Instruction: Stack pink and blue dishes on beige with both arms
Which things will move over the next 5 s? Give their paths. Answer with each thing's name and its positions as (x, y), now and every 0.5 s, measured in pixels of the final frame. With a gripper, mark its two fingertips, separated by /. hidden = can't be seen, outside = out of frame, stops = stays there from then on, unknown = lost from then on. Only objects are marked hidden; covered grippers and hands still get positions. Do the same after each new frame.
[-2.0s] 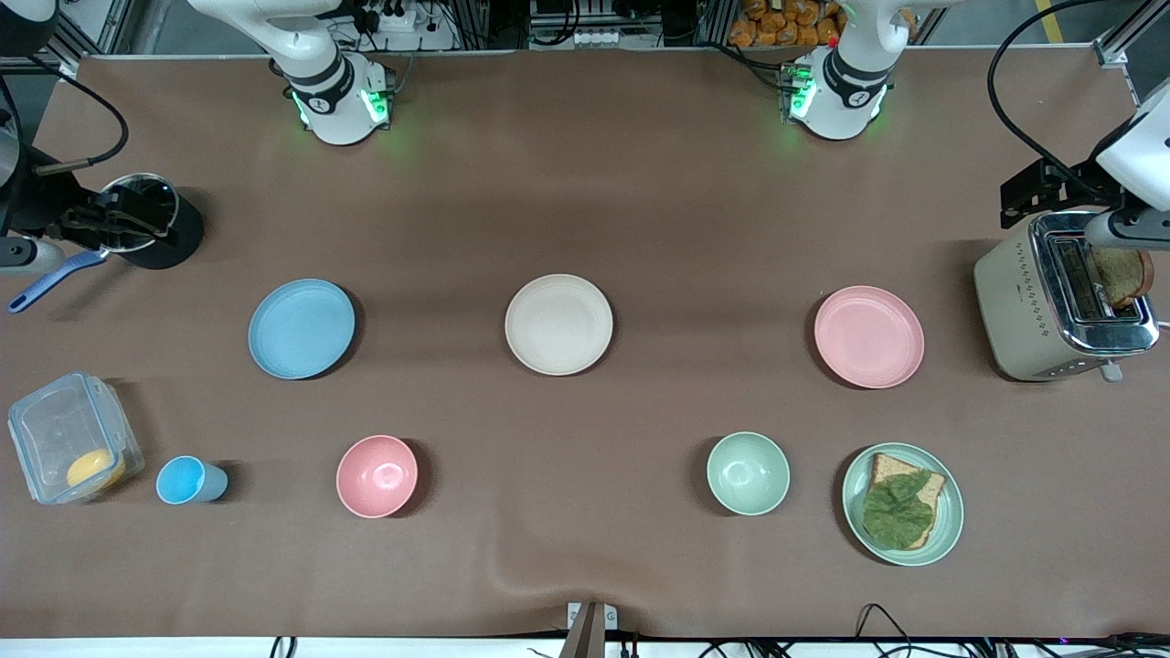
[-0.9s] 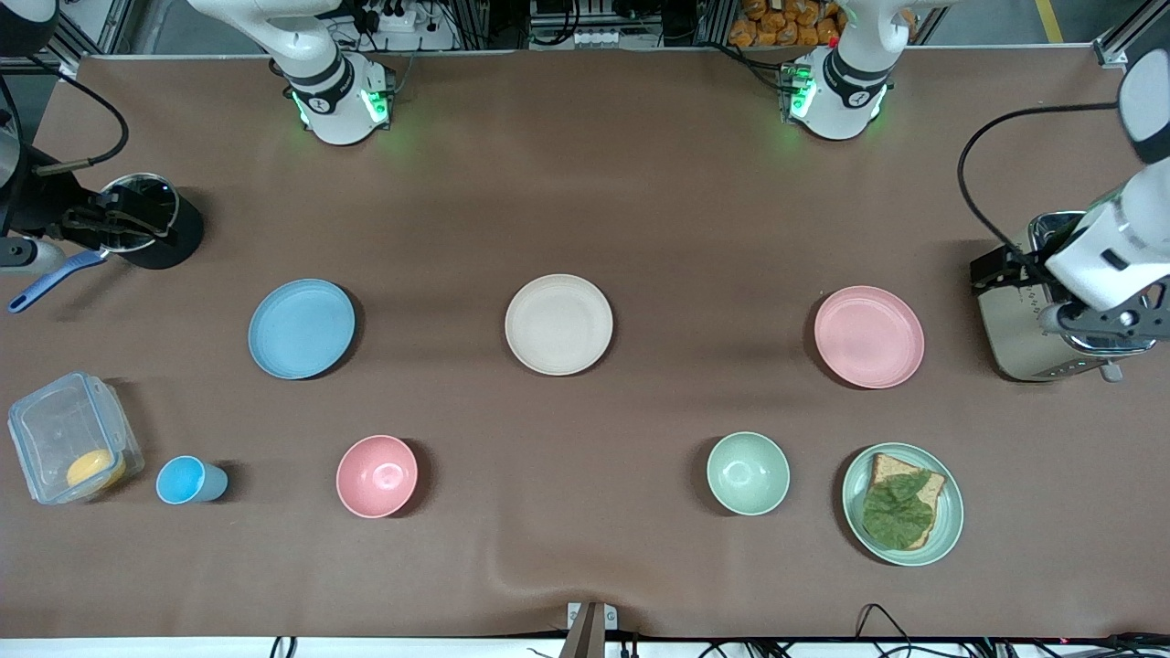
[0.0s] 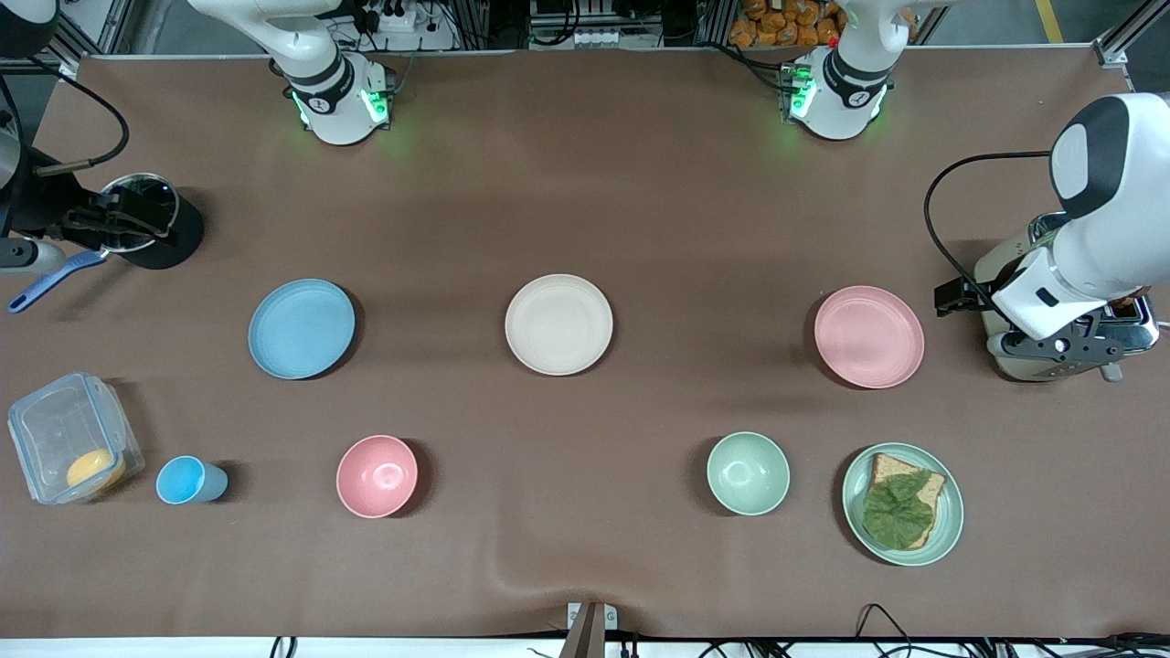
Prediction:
robot's left gripper: (941, 311)/(1006, 316) (938, 318)/(999, 322) (931, 327)/(992, 331) stops

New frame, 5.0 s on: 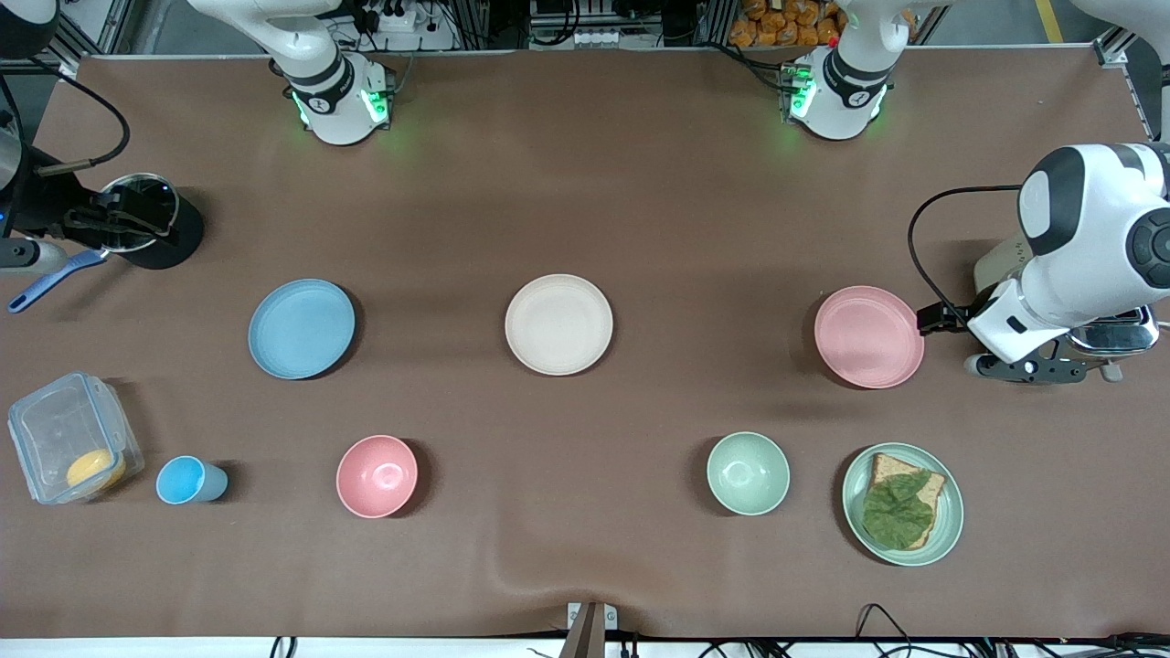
robot's left gripper: (924, 331)/(983, 335) (924, 331)/(983, 335) (924, 331)/(983, 335) (924, 331)/(983, 335) (924, 331)/(983, 335) (924, 331)/(983, 335) (924, 331)/(983, 335) (924, 331)/(982, 336) (918, 337)/(973, 340) (916, 349)/(962, 353) (911, 350)/(945, 353)

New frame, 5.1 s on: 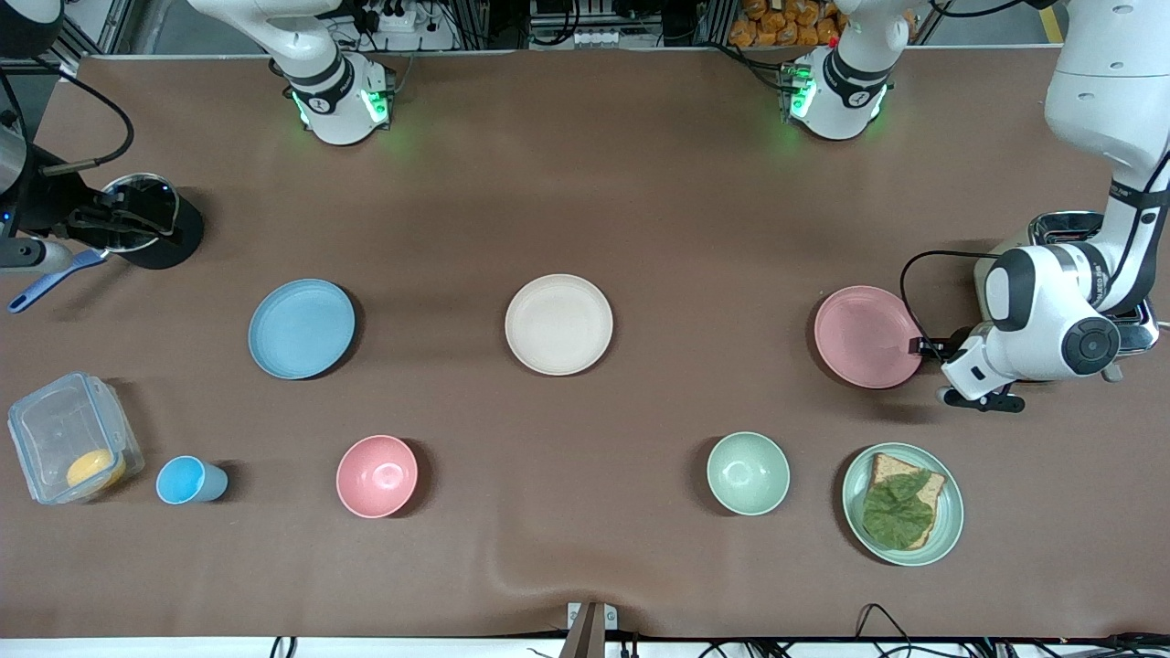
pink plate: (868, 336) (872, 338) (829, 337) (767, 329) (651, 303) (576, 302) (559, 308) (556, 315) stops
robot's left gripper: (913, 350)/(941, 353) (918, 350)/(927, 351) (907, 354)/(910, 354) (836, 337)/(839, 337) (700, 303)/(702, 303) (628, 303)/(630, 303) (604, 308)/(607, 309) (610, 316)/(612, 316) (605, 316)/(608, 316) (592, 330)/(623, 333) (665, 348)/(722, 353)
robot's right gripper: (108, 242)/(178, 239) (108, 242)/(178, 239) (108, 242)/(178, 239) (108, 241)/(178, 238) (106, 241)/(176, 238) (106, 241)/(175, 238) (104, 241)/(173, 239) (104, 241)/(173, 239) (104, 241)/(174, 239) (144, 257)/(208, 255) (209, 309)/(264, 307)

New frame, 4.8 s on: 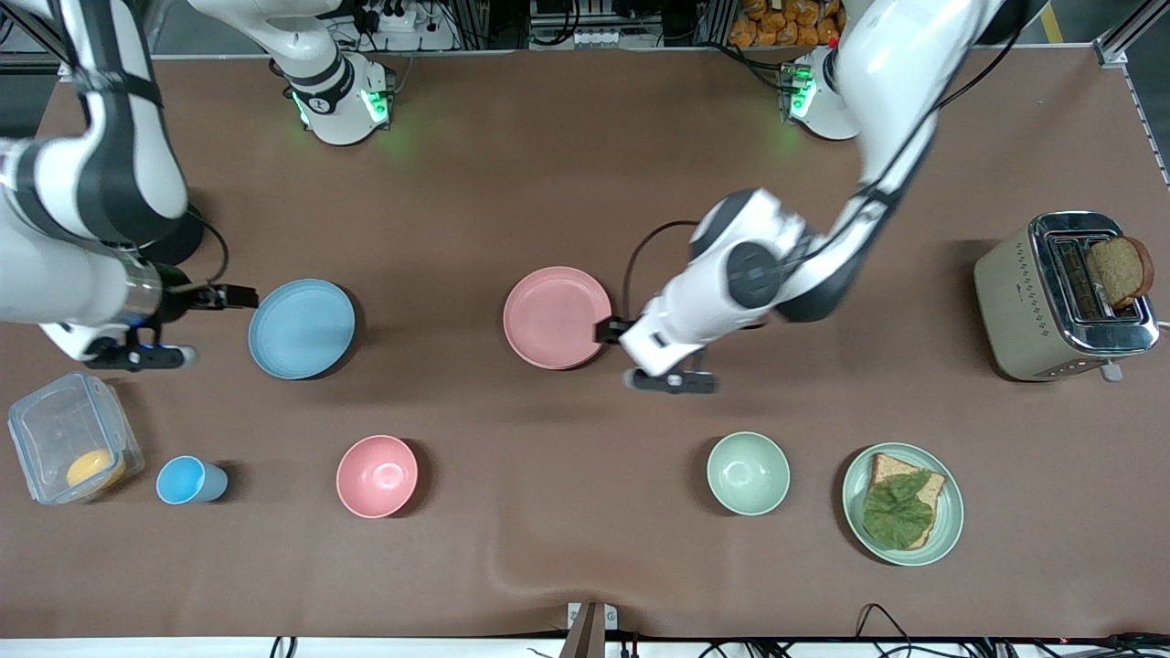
blue plate: (302, 329) (302, 329) (302, 329) (302, 329) (299, 329) (299, 327) (301, 313) (359, 297) (454, 284) (540, 291) (563, 291)
robot's left gripper: (605, 342)/(656, 347) (814, 334)/(880, 341) (913, 294)/(995, 294) (972, 283)/(1056, 280) stops
robot's right gripper: (196, 301)/(253, 300) (202, 327)/(254, 320) (215, 333)/(249, 330) (234, 329)/(253, 328) (241, 328)/(257, 328) (249, 326)/(250, 326) (249, 314)/(250, 314) (306, 318)/(307, 318) (402, 311)/(404, 310) (490, 308)/(492, 307) (511, 307)/(512, 306)

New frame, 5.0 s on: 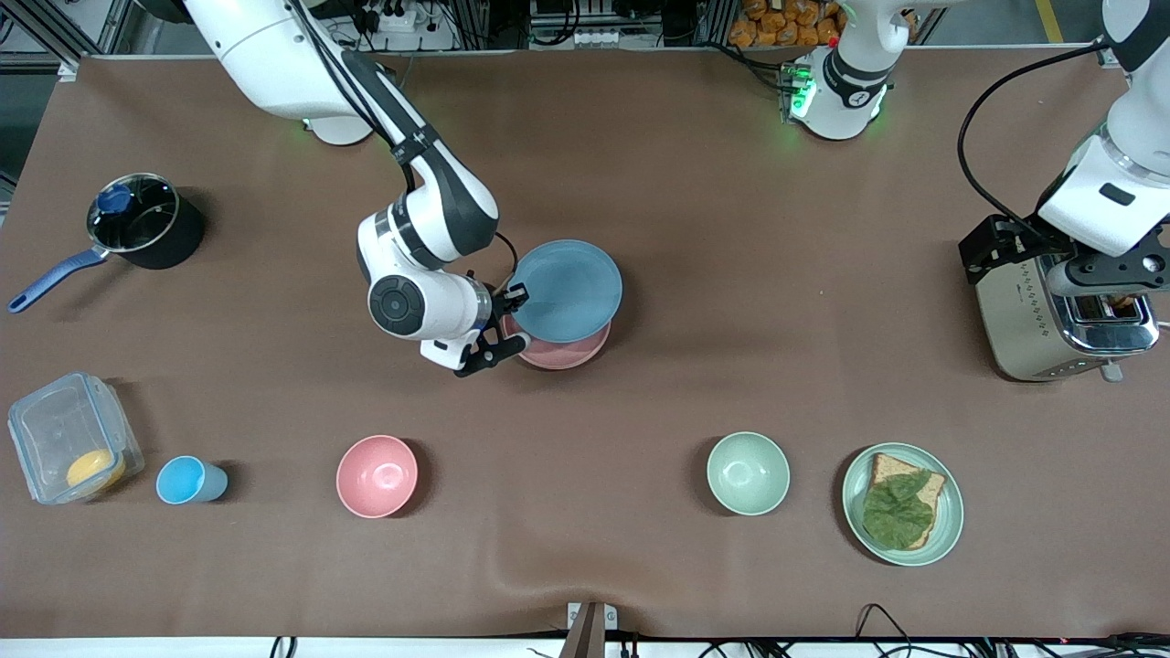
robot's right gripper: (510, 307)/(512, 306) (502, 315)/(504, 314) (506, 321)/(507, 321) (497, 329)/(521, 319) (450, 348)/(498, 330) (342, 330)/(400, 315) (201, 272)/(269, 264) (96, 259)/(168, 257) (86, 262)/(161, 256) stops

